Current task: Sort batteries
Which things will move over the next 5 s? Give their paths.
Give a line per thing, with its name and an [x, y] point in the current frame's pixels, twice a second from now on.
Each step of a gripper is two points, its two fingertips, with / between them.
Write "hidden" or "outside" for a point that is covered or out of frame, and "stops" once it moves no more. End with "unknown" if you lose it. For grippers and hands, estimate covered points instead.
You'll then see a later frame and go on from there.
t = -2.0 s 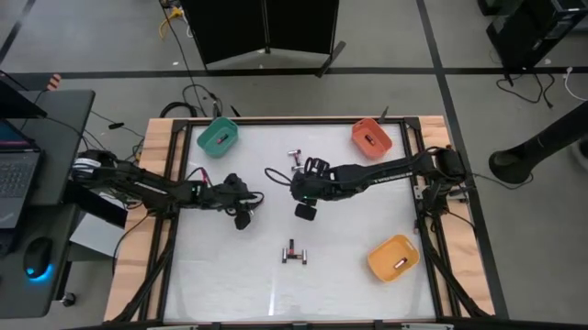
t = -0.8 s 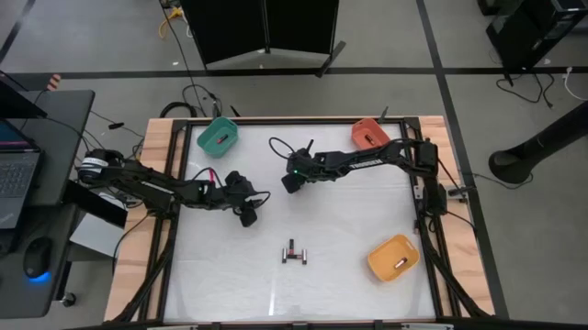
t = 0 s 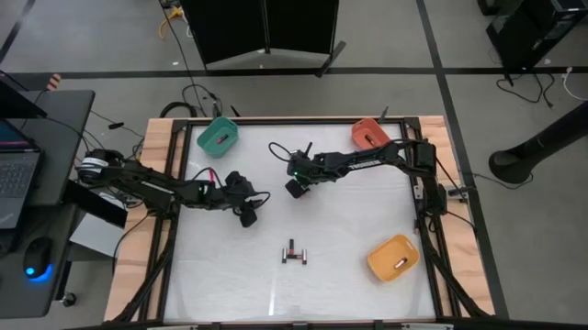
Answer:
robot's left gripper: [259, 194]/[262, 201] [259, 195]/[262, 200] [259, 194]/[262, 200] [260, 194]/[262, 200] [260, 194]/[262, 200] [276, 200]/[277, 205] [298, 194]/[301, 202] [304, 192]/[308, 202] [307, 195]/[308, 198] [305, 194]/[305, 197] [276, 185]/[277, 188]
robot's right gripper: [300, 177]/[302, 175] [337, 153]/[339, 150] [360, 135]/[363, 133] [363, 142]/[366, 140] [362, 144]/[367, 141] [365, 139]/[370, 135] [351, 154]/[352, 153] [348, 154]/[348, 153] [342, 163]/[342, 163] [331, 191]/[331, 191] [322, 203]/[322, 203]

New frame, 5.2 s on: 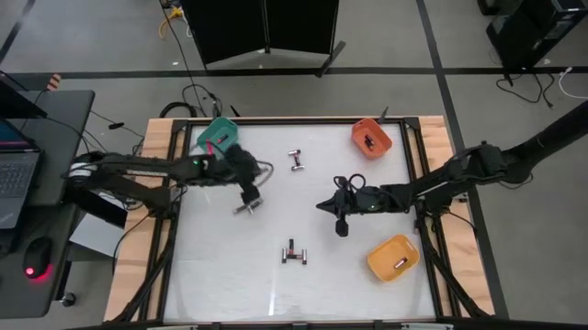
robot's left gripper: [259, 169]/[260, 172] [225, 143]/[227, 145] [223, 139]/[225, 141] [224, 137]/[226, 139] [226, 137]/[231, 141] [234, 130]/[237, 132] [254, 138]/[256, 140] [264, 158]/[264, 159] [274, 175]/[274, 176] [274, 178]/[274, 179] [276, 186]/[276, 187]
robot's right gripper: [316, 206]/[316, 206] [311, 209]/[311, 208] [310, 208]/[310, 208] [310, 206]/[310, 205] [310, 205]/[310, 205] [313, 202]/[313, 202] [313, 184]/[314, 183] [313, 178]/[313, 177] [311, 203]/[311, 202] [314, 236]/[315, 229] [306, 261]/[308, 243]

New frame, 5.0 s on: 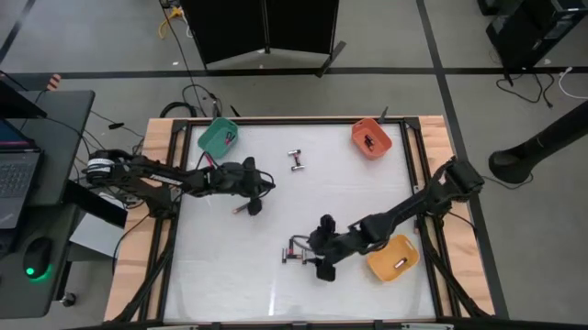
robot's left gripper: [276, 186]/[276, 187] [277, 192]/[277, 192] [277, 192]/[277, 192] [277, 192]/[277, 193] [276, 192]/[276, 193] [276, 192]/[276, 193] [276, 193]/[276, 193] [276, 193]/[276, 193] [278, 191]/[278, 191] [278, 182]/[278, 182] [276, 173]/[276, 173]
robot's right gripper: [306, 261]/[308, 243] [304, 265]/[305, 247] [304, 267]/[306, 247] [303, 264]/[305, 242] [304, 267]/[306, 245] [304, 267]/[305, 246] [305, 269]/[305, 249] [306, 266]/[307, 252] [328, 255]/[331, 241] [371, 259]/[380, 248] [381, 268]/[392, 260]

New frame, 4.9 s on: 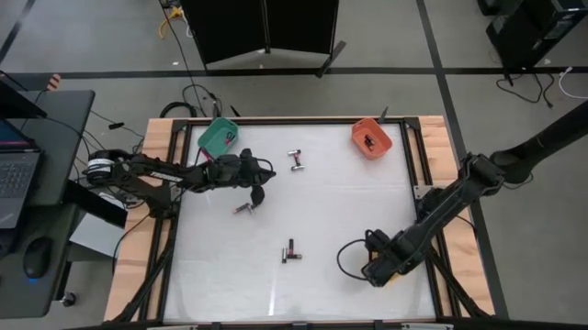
robot's right gripper: [381, 269]/[392, 260] [382, 264]/[392, 256] [381, 266]/[394, 254] [392, 249]/[396, 243] [409, 226]/[409, 226] [414, 229]/[414, 228] [410, 230]/[410, 229] [409, 225]/[409, 225] [417, 222]/[417, 222] [420, 225]/[420, 224] [419, 227]/[419, 227]

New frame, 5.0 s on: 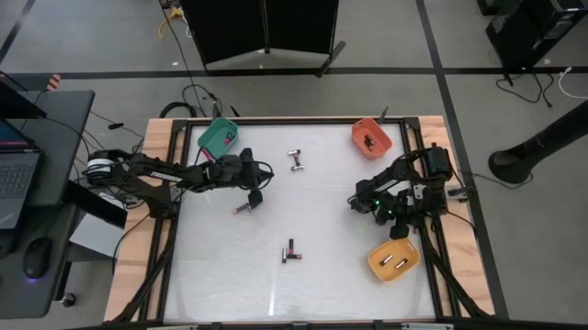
silver and black battery: [386, 260] [386, 260] [386, 260] [386, 260] [386, 260] [386, 260] [386, 260] [385, 259] [380, 255] [377, 252] [376, 251]
silver and black battery: [401, 263] [401, 263] [401, 263] [401, 263] [401, 263] [401, 263] [401, 263] [400, 262] [394, 255] [391, 250] [388, 248]
robot's right gripper: [419, 227]/[419, 227] [417, 228]/[417, 227] [408, 221]/[408, 220] [421, 227]/[421, 227] [420, 228]/[420, 228] [414, 225]/[414, 225] [405, 223]/[405, 223] [415, 229]/[415, 229] [423, 237]/[423, 237] [415, 235]/[415, 235] [406, 228]/[406, 228]

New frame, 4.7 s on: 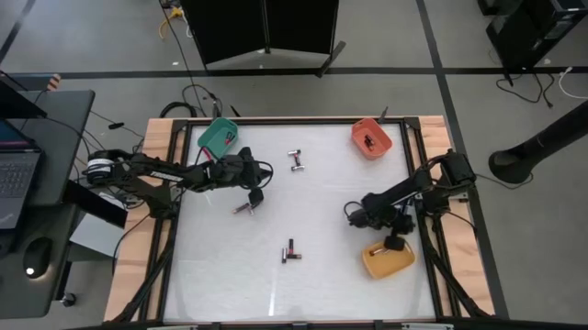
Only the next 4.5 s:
robot's left gripper: [273, 173]/[273, 173] [273, 173]/[273, 173] [272, 173]/[273, 174] [272, 173]/[272, 174] [274, 172]/[274, 172] [282, 169]/[282, 170] [282, 167]/[282, 170] [279, 156]/[281, 163] [275, 147]/[278, 153] [274, 149]/[277, 156]
robot's right gripper: [412, 233]/[412, 233] [404, 222]/[404, 222] [403, 218]/[406, 211] [408, 220]/[410, 214] [393, 211]/[394, 208] [331, 184]/[332, 181] [301, 168]/[302, 165] [318, 137]/[319, 135] [359, 132]/[361, 130] [368, 141]/[370, 139]

